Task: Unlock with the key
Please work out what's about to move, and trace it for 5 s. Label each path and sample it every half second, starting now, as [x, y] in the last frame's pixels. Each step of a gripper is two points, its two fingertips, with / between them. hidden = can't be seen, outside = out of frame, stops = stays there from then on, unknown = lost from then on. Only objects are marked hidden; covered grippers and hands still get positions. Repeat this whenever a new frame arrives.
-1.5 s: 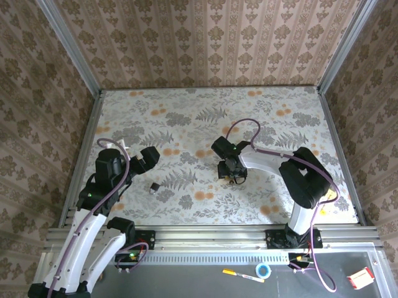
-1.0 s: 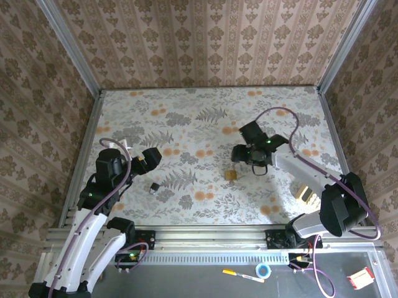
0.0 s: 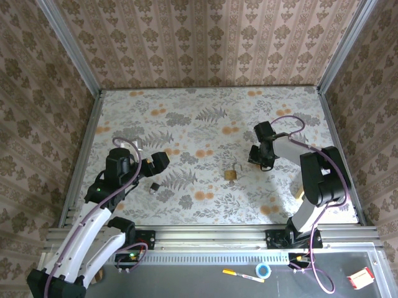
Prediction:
small silver key: hidden hidden hidden hidden hidden hidden [228, 144] [214, 153] [211, 157] stops
robot's left gripper: [149, 161]/[167, 156] [151, 160]/[168, 155] [160, 159]/[177, 156] [161, 159]/[178, 155] [161, 159]/[178, 155] [161, 159]/[178, 155] [188, 154]/[200, 150] [203, 144]/[209, 142] [206, 147]/[210, 145] [212, 153]/[213, 152] [210, 152]/[211, 151]
robot's right gripper: [253, 161]/[258, 163] [256, 162]/[258, 163] [256, 161]/[257, 161] [253, 156]/[260, 158] [255, 157]/[259, 158] [256, 158]/[256, 158] [229, 145]/[229, 145] [216, 154]/[216, 154] [212, 159]/[212, 159] stops

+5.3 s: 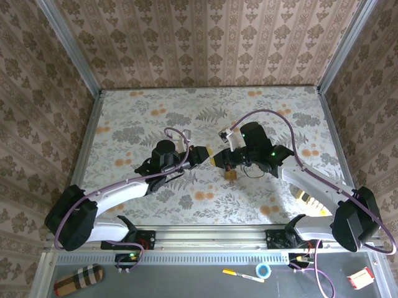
small silver key: [210, 158] [210, 158] [210, 157] [210, 158] [210, 158] [210, 158] [200, 146] [203, 142] stops
robot's left gripper: [211, 152]/[211, 151] [212, 153]/[212, 153] [207, 150]/[207, 149] [202, 150]/[206, 146] [211, 154]/[213, 152] [212, 152]/[213, 152] [200, 139]/[200, 139] [200, 129]/[200, 129] stops
robot's right gripper: [212, 160]/[212, 160] [212, 160]/[212, 160] [211, 160]/[211, 160] [212, 161]/[212, 161] [211, 160]/[211, 160] [211, 160]/[212, 160] [218, 145]/[227, 147] [211, 139]/[214, 140] [206, 141]/[206, 141] [205, 140]/[205, 140] [203, 144]/[203, 144]

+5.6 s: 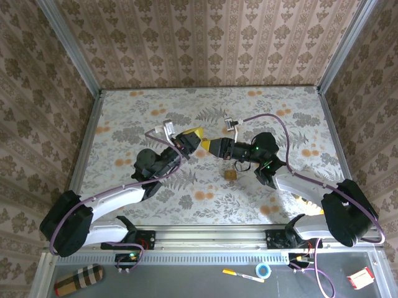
small silver key: [203, 141] [203, 141] [203, 142] [204, 145] [208, 152] [213, 163] [216, 164] stops
robot's left gripper: [202, 129]/[202, 129] [202, 131]/[202, 131] [203, 132]/[203, 132] [200, 132]/[203, 134] [167, 135]/[177, 130] [147, 164]/[168, 163] [151, 180]/[167, 184] [146, 190]/[159, 190] [150, 189]/[159, 189] [149, 188]/[160, 189] [153, 188]/[159, 189]
robot's right gripper: [202, 144]/[202, 144] [202, 144]/[203, 144] [203, 144]/[203, 144] [204, 145]/[204, 144] [209, 152]/[209, 152] [215, 163]/[215, 163] [217, 165]/[217, 165] stops

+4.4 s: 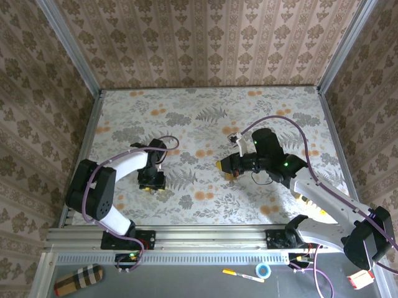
small black padlock: [154, 188] [155, 188] [159, 187] hidden [215, 167] [217, 170] [218, 172] stops
small silver key: [216, 165] [216, 165] [220, 164] [231, 169] [225, 175] stops
robot's left gripper: [149, 189]/[160, 189] [152, 188]/[160, 189] [165, 181]/[170, 184] [198, 157]/[200, 162] [208, 164]/[207, 170] [210, 168]/[209, 174] [211, 170]/[210, 176] stops
robot's right gripper: [217, 165]/[217, 165] [217, 166]/[218, 166] [222, 164]/[222, 164] [233, 170]/[233, 170] [227, 177]/[227, 177] [225, 178]/[226, 178] stops

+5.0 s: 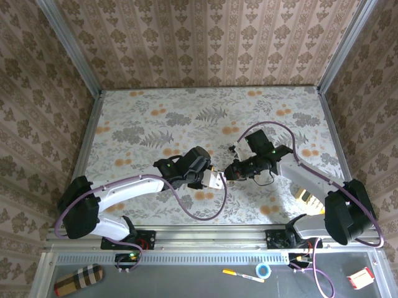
robot's left gripper: [211, 172]/[210, 177] [212, 172]/[211, 178] [211, 175]/[210, 180] [211, 175]/[210, 181] [211, 174]/[210, 180] [210, 175]/[210, 180] [213, 179]/[211, 185] [215, 176]/[214, 181] [216, 174]/[216, 179] [215, 161]/[216, 166] [219, 166]/[220, 171]
robot's right gripper: [223, 178]/[223, 178] [223, 178]/[223, 178] [222, 180]/[222, 180] [222, 180]/[222, 180] [221, 180]/[221, 180] [220, 180]/[221, 180] [223, 185]/[223, 185] [220, 182]/[221, 182] [221, 179]/[221, 179] [220, 164]/[220, 164] [220, 162]/[225, 167]

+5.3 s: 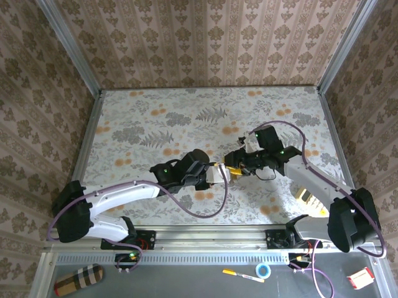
small black padlock: hidden hidden [224, 167] [222, 168] [219, 169] [218, 169] [217, 167] [217, 165] [216, 164] [212, 163] [206, 164]
robot's left gripper: [217, 169]/[218, 175] [218, 171]/[218, 176] [217, 172]/[218, 178] [217, 173]/[217, 179] [197, 153]/[210, 172] [193, 160]/[205, 158] [206, 164]/[211, 153] [212, 163]/[215, 152] [215, 159]/[216, 157] [210, 152]/[210, 152] [204, 154]/[204, 154]
robot's right gripper: [222, 165]/[227, 170] [219, 171]/[225, 174] [218, 172]/[221, 173] [219, 174]/[220, 174] [220, 173]/[221, 174] [222, 164]/[223, 164] [222, 163]/[223, 163] [220, 165]/[221, 165] [221, 167]/[222, 166] [216, 163]/[217, 163] [212, 165]/[213, 165]

